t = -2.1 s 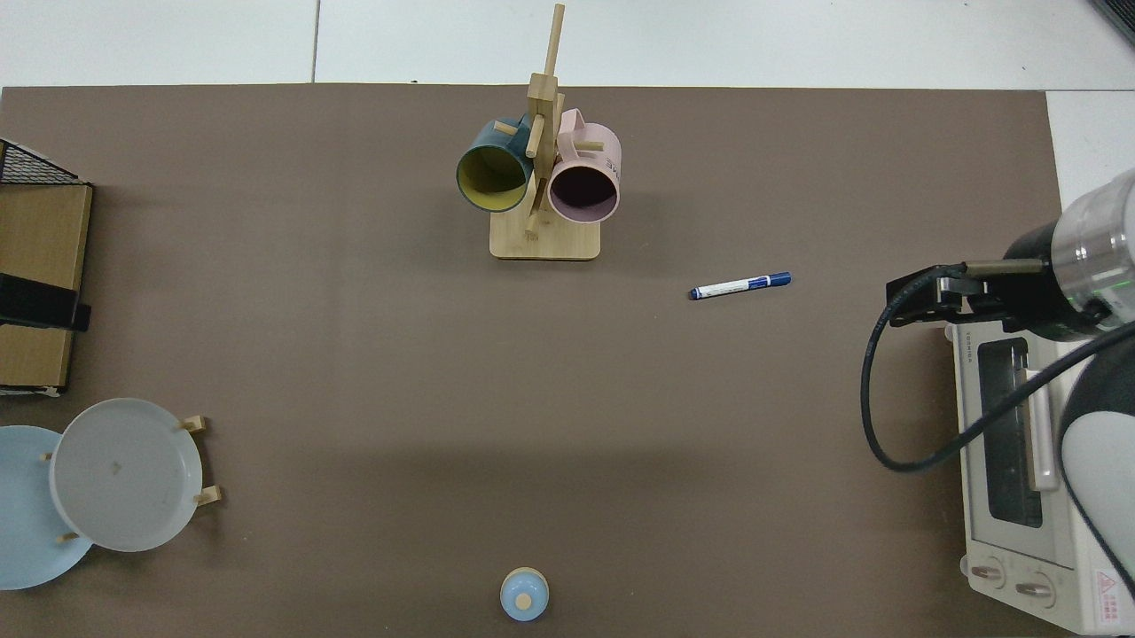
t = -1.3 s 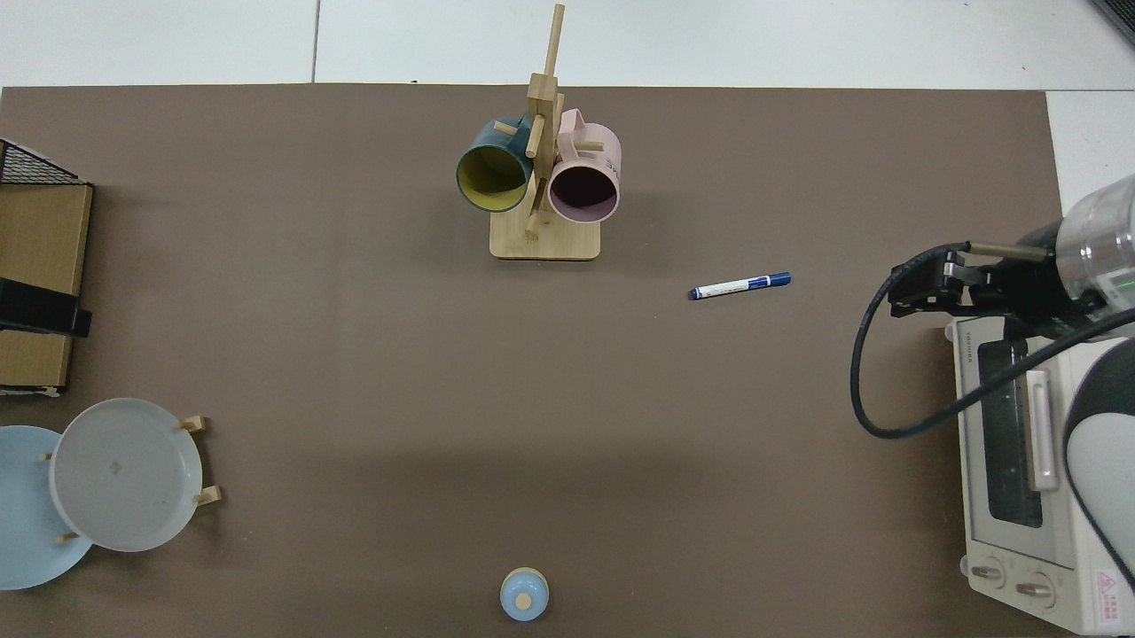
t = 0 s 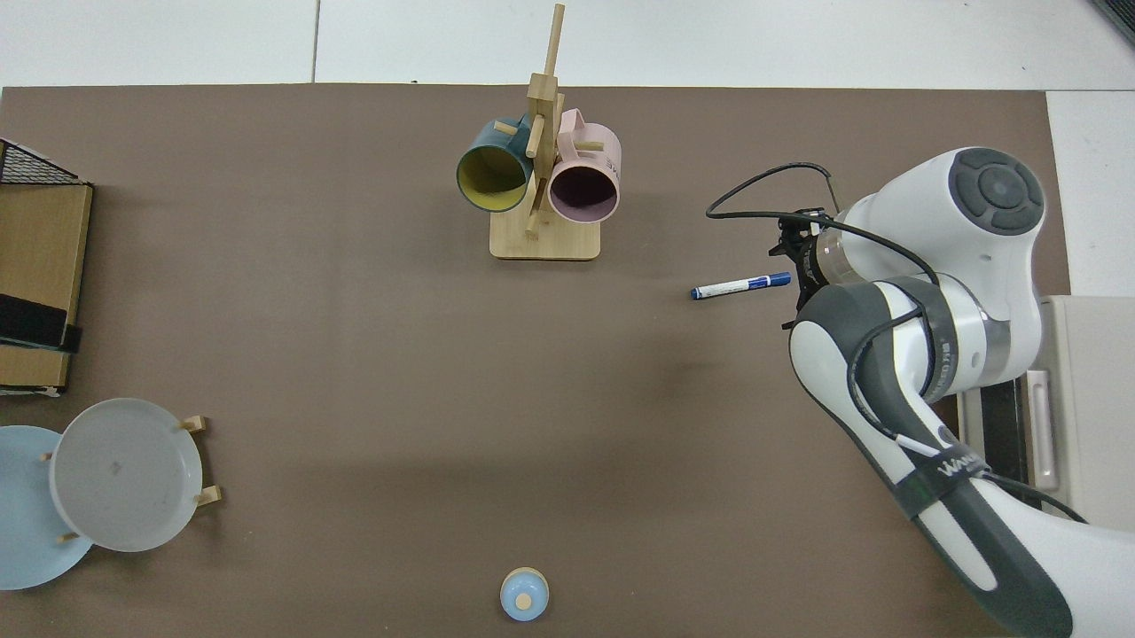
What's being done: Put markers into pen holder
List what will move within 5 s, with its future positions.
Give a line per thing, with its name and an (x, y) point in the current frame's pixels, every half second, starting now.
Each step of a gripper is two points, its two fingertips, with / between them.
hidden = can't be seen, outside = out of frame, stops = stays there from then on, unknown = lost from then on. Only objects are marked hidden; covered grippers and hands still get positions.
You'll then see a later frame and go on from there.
blue and white marker: (740, 285) (740, 285) (740, 285) (740, 285) (740, 285) (740, 285) (740, 285) (737, 284) (745, 286) (744, 314) (646, 376)
robot's left gripper: (69, 342)/outside (73, 350)/outside (77, 356)/outside (75, 362)/outside (75, 366)/outside (75, 367)/outside (76, 368)/outside (76, 368)/outside (74, 369)/outside (72, 369)/outside (110, 369)/(7, 359)
robot's right gripper: (789, 323)/(776, 256) (781, 318)/(767, 257) (771, 311)/(757, 251) (762, 308)/(745, 249) (761, 305)/(744, 249) (758, 300)/(743, 255) (754, 296)/(743, 260) (749, 285)/(745, 271) (753, 284)/(749, 273) (766, 314)/(761, 300) (665, 392)/(660, 375)

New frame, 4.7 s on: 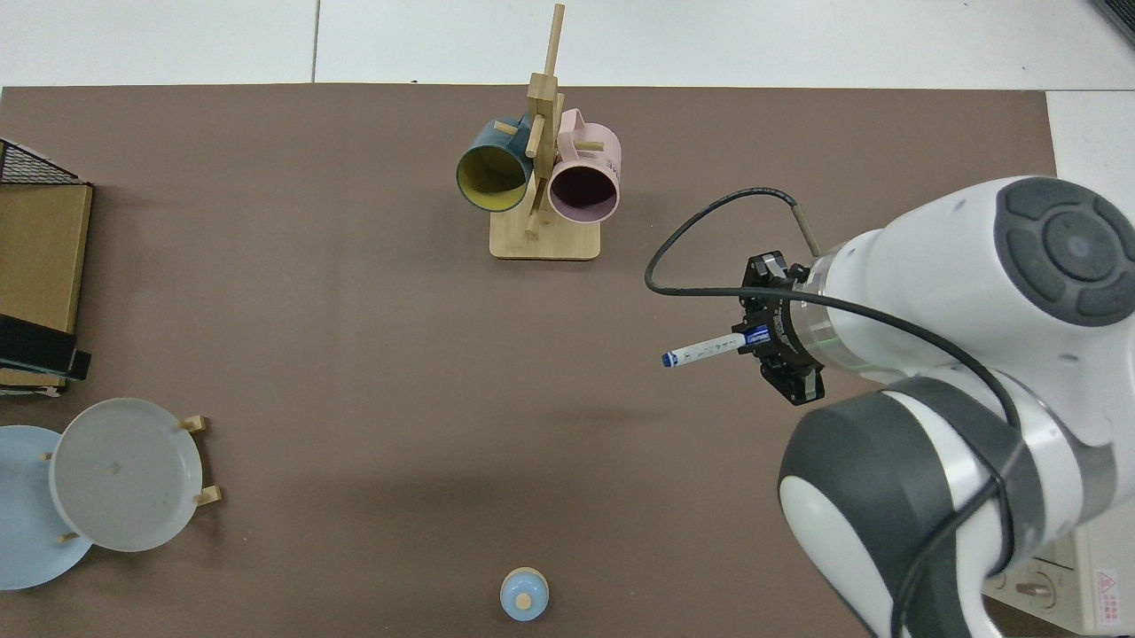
blue and white marker: (725, 344) (585, 401) (526, 421) (513, 422) (499, 434) (497, 436) (497, 427) (495, 424) (479, 403) (449, 377) (369, 342)
robot's left gripper: (78, 369)/outside (176, 375)/(72, 354) (361, 415)/(285, 346) (406, 440)/(377, 343) (472, 460)/(450, 367) (490, 480)/(473, 394) (489, 442)/(485, 422) (487, 437)/(484, 419) (469, 423)/(465, 406) (428, 403)/(423, 386) (339, 370)/(331, 355)
robot's right gripper: (745, 349)/(740, 333) (604, 414)/(600, 396) (548, 429)/(544, 412) (544, 424)/(541, 407) (523, 442)/(518, 424) (526, 438)/(521, 420) (526, 432)/(522, 414) (524, 428)/(520, 411) (592, 432)/(567, 361) (767, 413)/(694, 349) (891, 354)/(800, 332)

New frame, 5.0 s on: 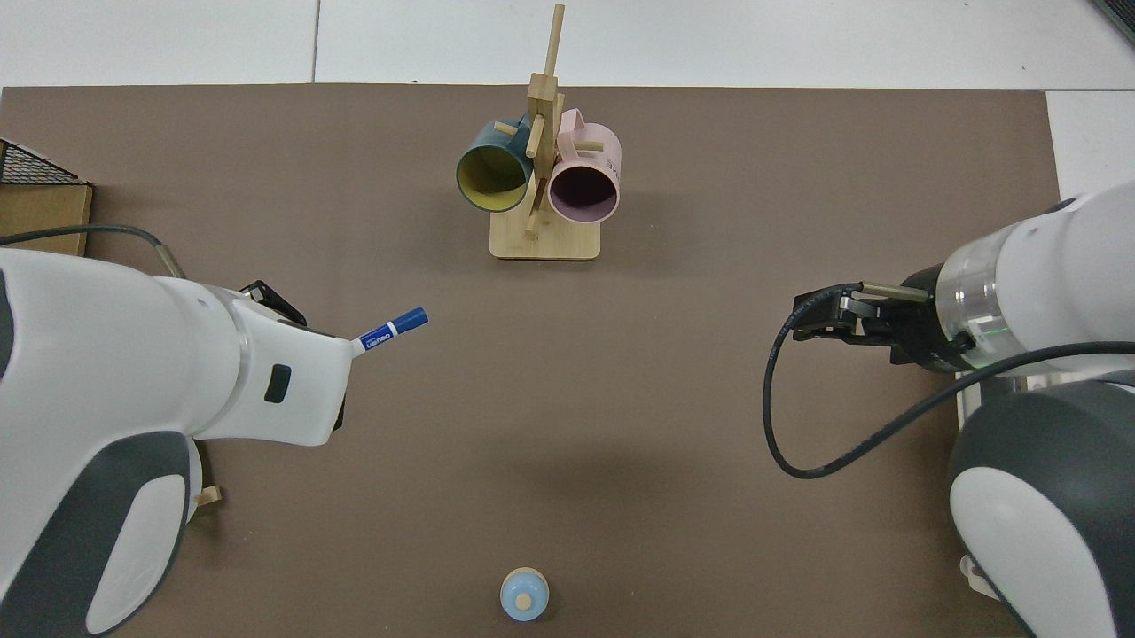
blue and white marker: (367, 342) (343, 360) (317, 362) (316, 363) (266, 361) (158, 347) hidden hidden hidden hidden hidden
robot's left gripper: (338, 370)/(329, 355) (312, 391)/(303, 377) (289, 396)/(278, 383) (286, 399)/(275, 385) (237, 399)/(225, 386) (104, 388)/(91, 373) outside outside outside stops
robot's right gripper: (893, 353)/(801, 332) (945, 327)/(844, 327) (959, 295)/(857, 304) (969, 321)/(867, 329) (966, 338)/(863, 331) stops

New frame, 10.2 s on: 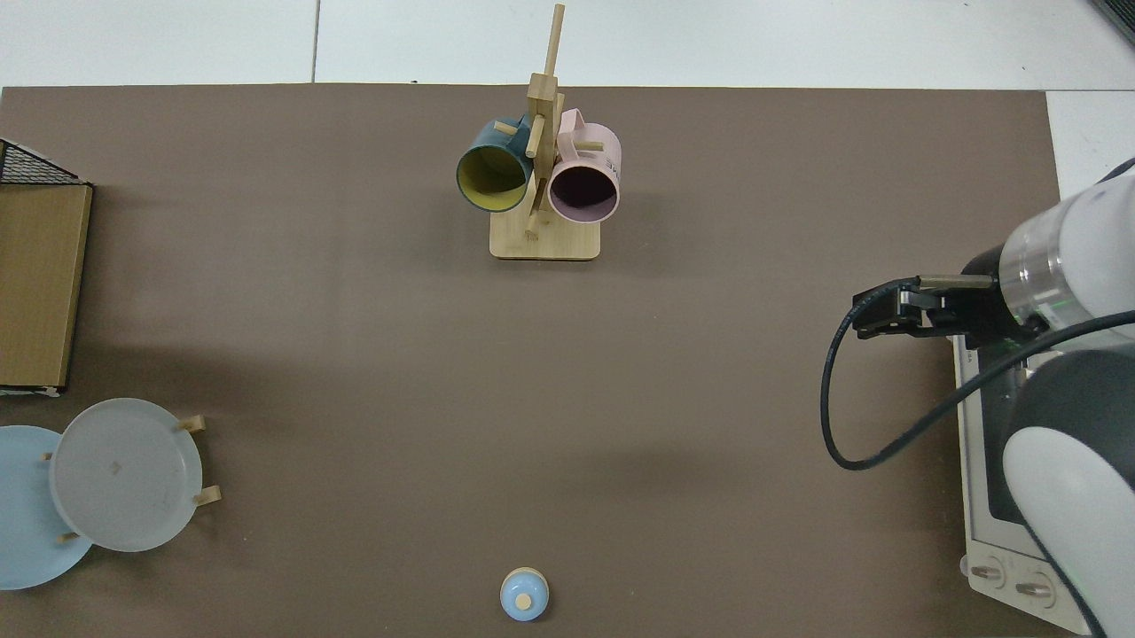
robot's left gripper: outside outside outside outside outside outside outside outside outside (153, 386)/(58, 346) (195, 379)/(98, 358)

